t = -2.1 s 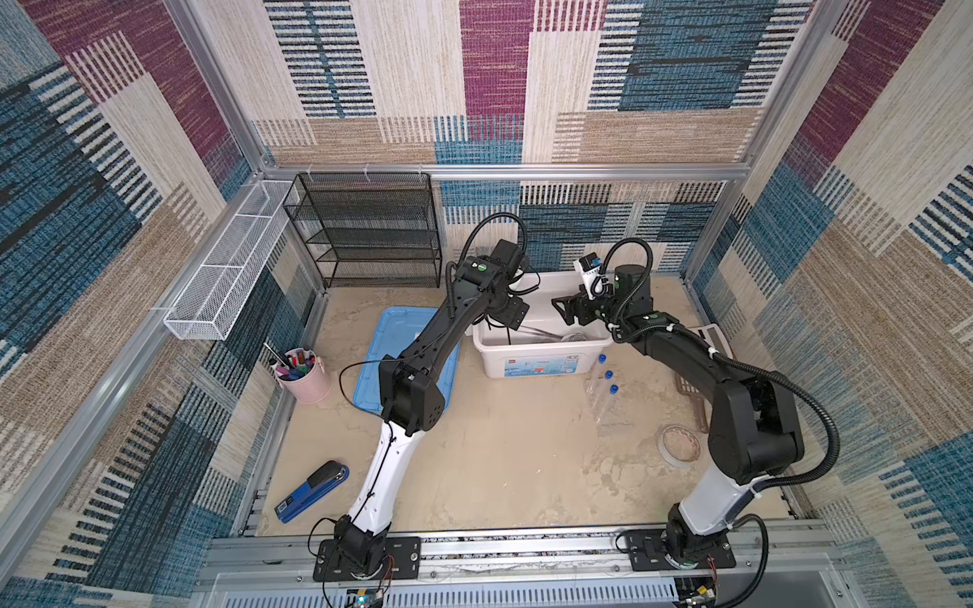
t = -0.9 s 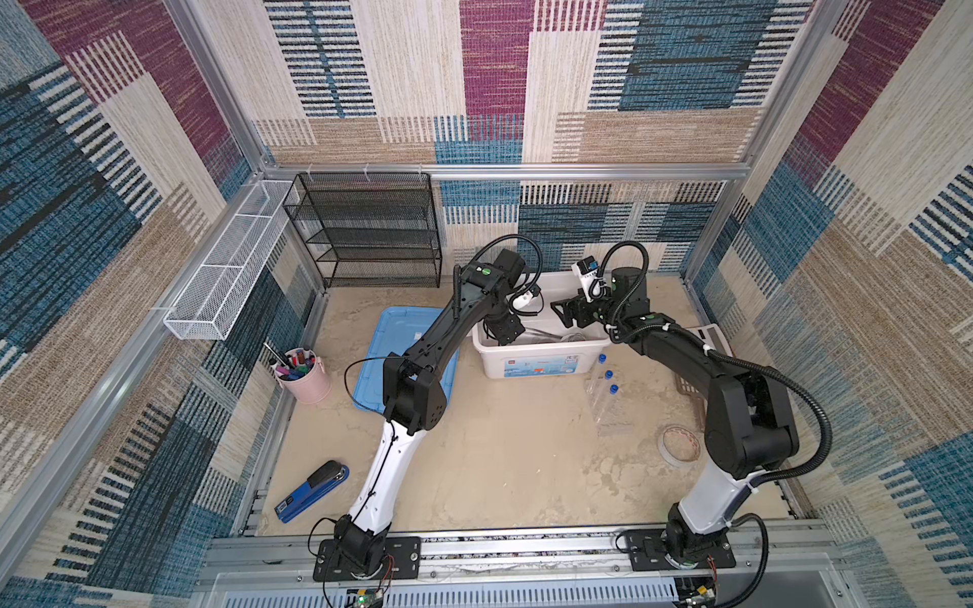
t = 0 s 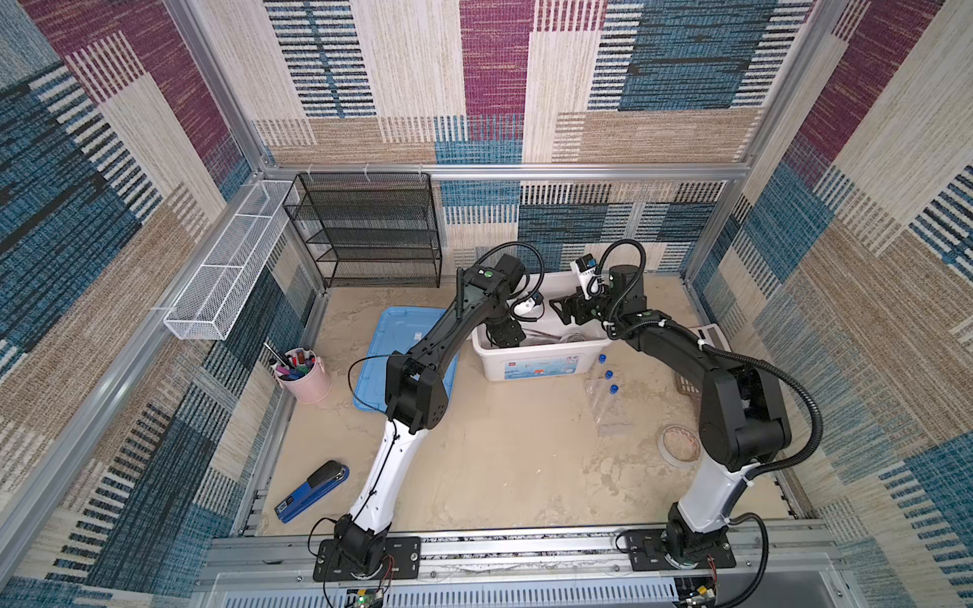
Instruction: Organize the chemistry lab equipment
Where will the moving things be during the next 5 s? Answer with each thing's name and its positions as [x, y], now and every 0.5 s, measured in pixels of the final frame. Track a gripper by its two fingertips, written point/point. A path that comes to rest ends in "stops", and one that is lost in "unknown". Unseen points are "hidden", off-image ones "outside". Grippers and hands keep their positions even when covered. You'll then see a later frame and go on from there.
robot's left gripper: [496, 322]/[513, 347] [493, 319]/[511, 344] [492, 316]/[511, 345] [491, 297]/[514, 327] [476, 286]/[507, 312] [404, 312]/[443, 318] [360, 342]/[396, 332] [356, 359]/[379, 351] [357, 372]/[375, 366] [359, 375]/[371, 370] [371, 377]/[376, 375]
robot's right gripper: [551, 302]/[577, 290] [551, 301]/[577, 289] [552, 301]/[578, 289] [554, 300]/[580, 289] [557, 300]/[584, 289] [562, 300]/[589, 289] [570, 301]/[599, 291] stops

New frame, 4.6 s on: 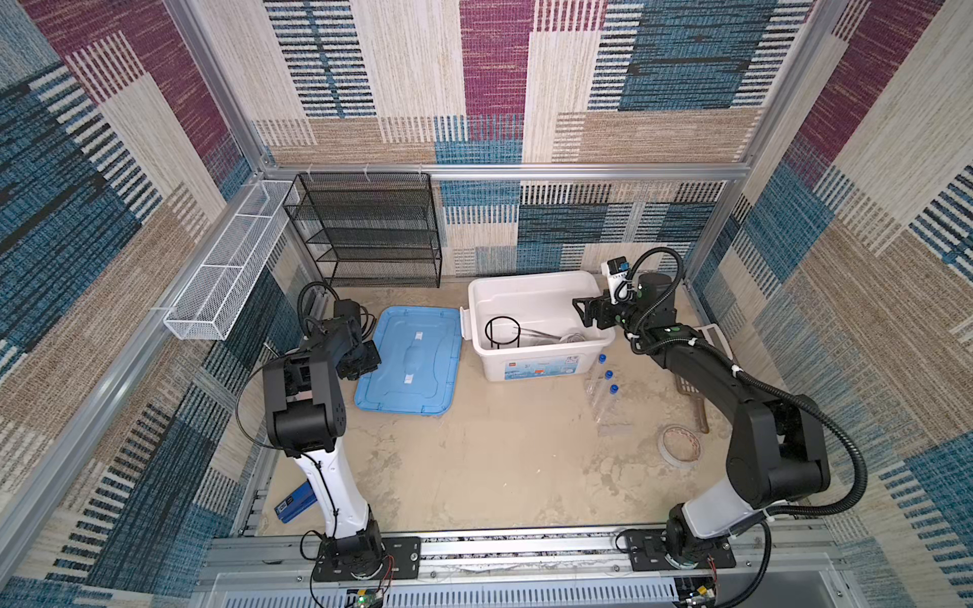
blue plastic lid: [411, 359] [413, 356] [415, 353] [417, 350] [414, 350] [406, 348] [398, 340] [392, 326] [397, 309] [414, 298] [452, 284]
robot's left gripper: [361, 375]/[371, 370] [371, 378]/[377, 376] [373, 380]/[376, 379] [374, 381]/[375, 381] [370, 379]/[371, 379] [360, 371]/[361, 371] [353, 365]/[354, 365] [344, 350]/[345, 350] [338, 330]/[339, 330] [357, 313]/[358, 313] [397, 301]/[398, 301]
robot's right gripper: [574, 301]/[604, 292] [574, 301]/[604, 292] [575, 300]/[605, 291] [577, 297]/[607, 288] [576, 296]/[606, 288] [576, 295]/[606, 287] [576, 295]/[606, 287] [571, 296]/[598, 287] [564, 297]/[588, 286] [560, 300]/[580, 289] [555, 300]/[572, 290]

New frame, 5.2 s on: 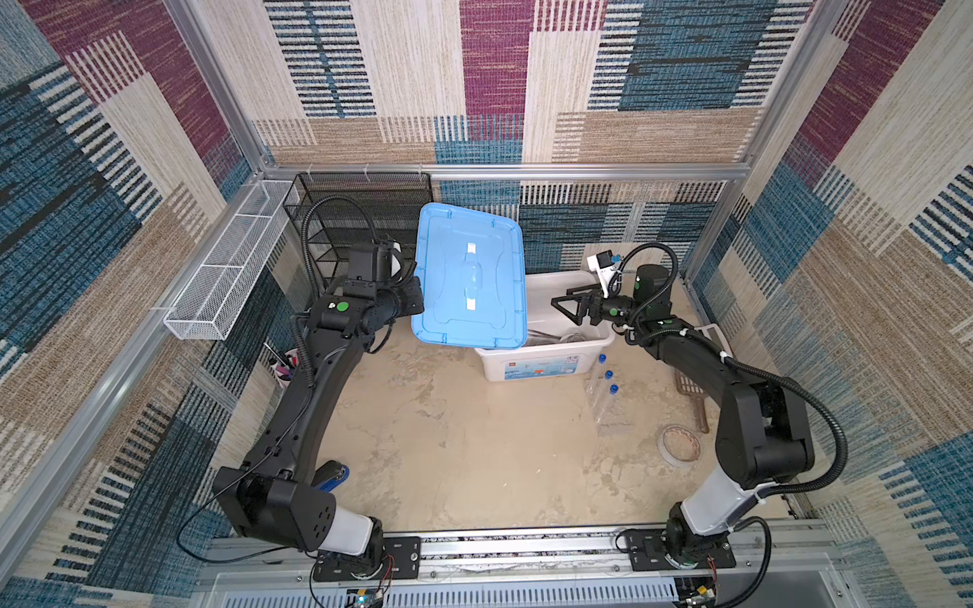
blue plastic lid: [470, 277] [504, 269] [522, 266] [526, 258] [538, 241] [560, 217] [548, 226] [533, 261] [532, 272] [538, 273] [543, 272]
robot's left gripper: [413, 293]/[414, 293] [451, 283]/[452, 283] [465, 283]/[466, 283] [469, 283]/[471, 282] [460, 276]/[482, 272] [462, 265]/[494, 258] [450, 253]/[472, 238] [461, 252]/[476, 232] [475, 266]/[485, 250] [485, 276]/[490, 266] [489, 276]/[491, 271]
robot's right gripper: [553, 301]/[567, 292] [550, 300]/[560, 296] [551, 296]/[558, 293] [555, 289]/[558, 288] [571, 268]/[575, 266] [589, 261]/[595, 257] [585, 270]/[591, 265] [574, 291]/[579, 285] [569, 297]/[572, 292] [568, 302]/[573, 295] [566, 308]/[574, 294]

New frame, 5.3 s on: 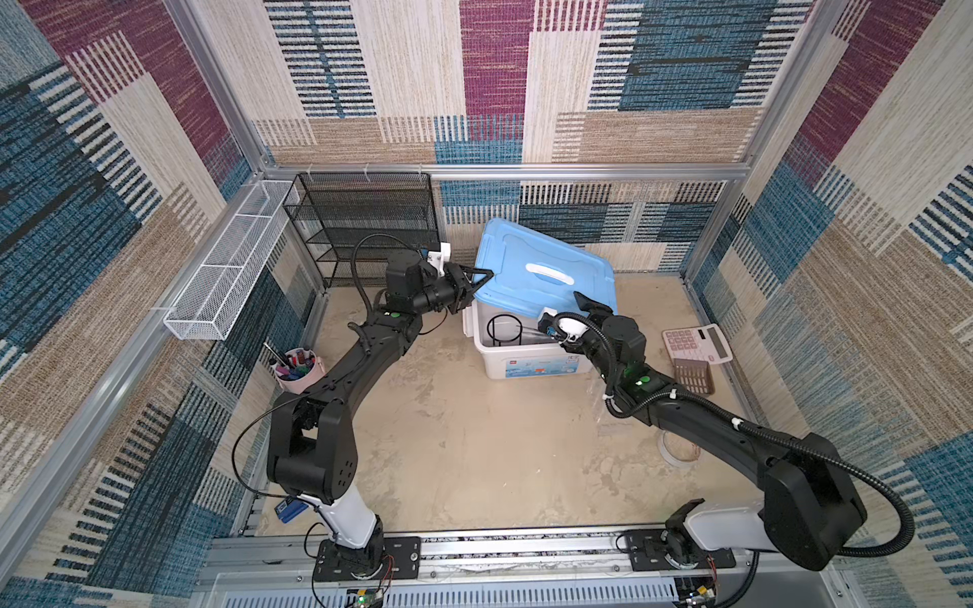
blue plastic lid: [544, 274] [547, 275] [546, 278] [544, 281] [543, 281] [541, 283] [546, 290] [547, 292] [546, 294] [543, 299] [542, 303]
robot's left gripper: [489, 278]/[491, 273] [496, 277]/[497, 273] [497, 281]/[498, 277] [496, 284]/[497, 279] [496, 284]/[497, 279] [495, 286]/[496, 282] [497, 294]/[498, 289] [495, 295]/[496, 291] [494, 301]/[495, 296] [489, 310]/[491, 305] [486, 317]/[488, 313]
robot's right gripper: [561, 316]/[576, 293] [563, 322]/[584, 295] [565, 328]/[586, 299] [562, 330]/[585, 300] [558, 341]/[581, 308] [565, 335]/[591, 302] [594, 304]/[623, 289] [611, 298]/[633, 296] [605, 308]/[620, 311] [603, 311]/[615, 314] [600, 311]/[611, 313]

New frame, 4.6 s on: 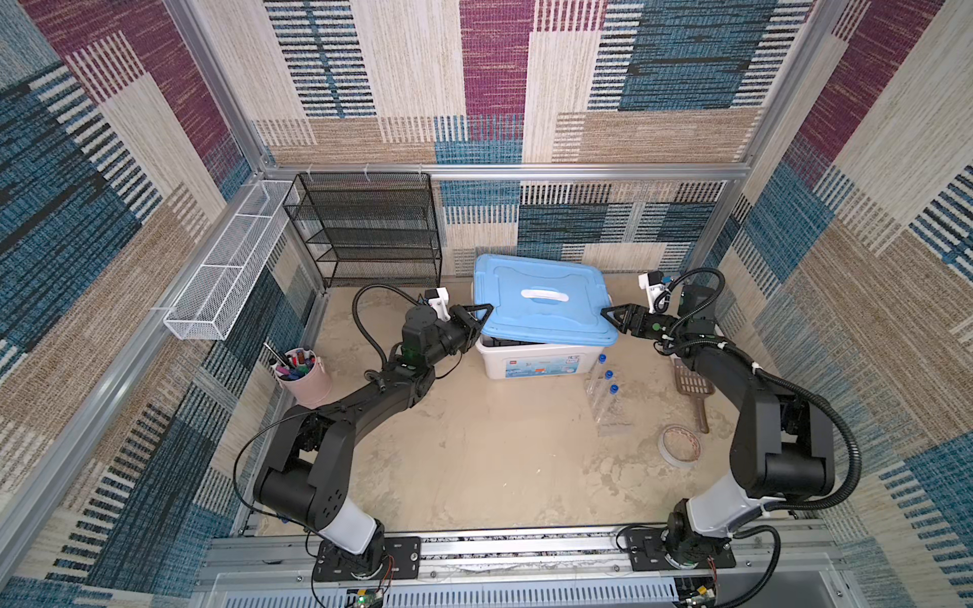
robot's left gripper: [489, 311]/[490, 307] [486, 319]/[488, 313] [476, 333]/[485, 321] [462, 344]/[478, 329] [449, 340]/[478, 323] [453, 335]/[480, 321] [462, 335]/[485, 320] [469, 333]/[489, 318] stops

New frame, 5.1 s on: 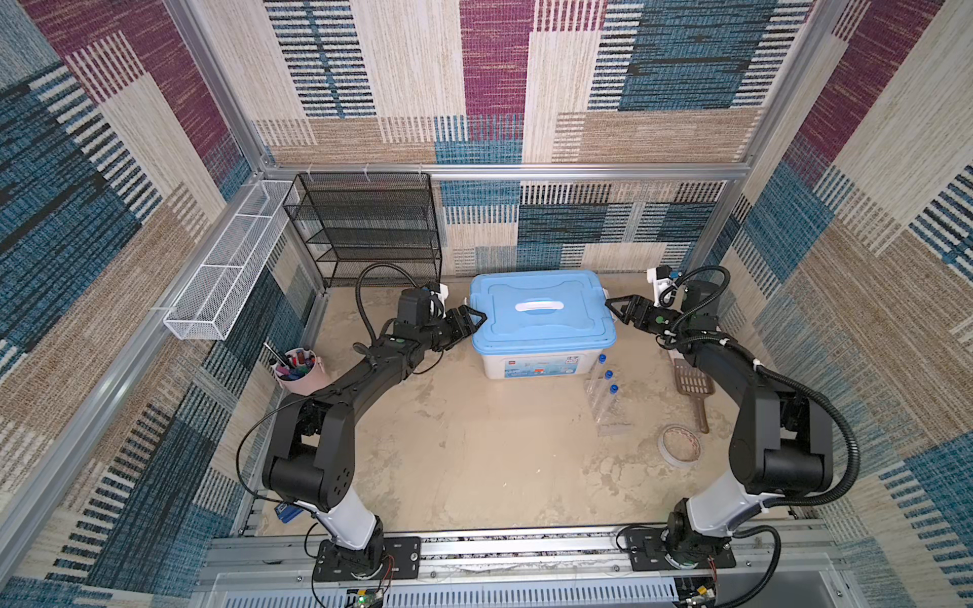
robot's left gripper: [469, 328]/[486, 317] [470, 329]/[487, 318] [471, 332]/[488, 320] [471, 332]/[489, 321] [465, 325]/[483, 316] [468, 323]/[484, 316] [468, 324]/[485, 318] [468, 326]/[486, 319] [453, 328]/[484, 317] [413, 342]/[450, 332] [383, 366]/[422, 362]
robot's right gripper: [607, 302]/[622, 308] [597, 302]/[611, 306] [597, 303]/[606, 305] [593, 301]/[607, 303] [588, 302]/[605, 304] [589, 302]/[604, 304] [590, 302]/[603, 304] [588, 301]/[603, 303] [594, 296]/[621, 298] [631, 320]/[668, 324] [635, 353]/[674, 356]

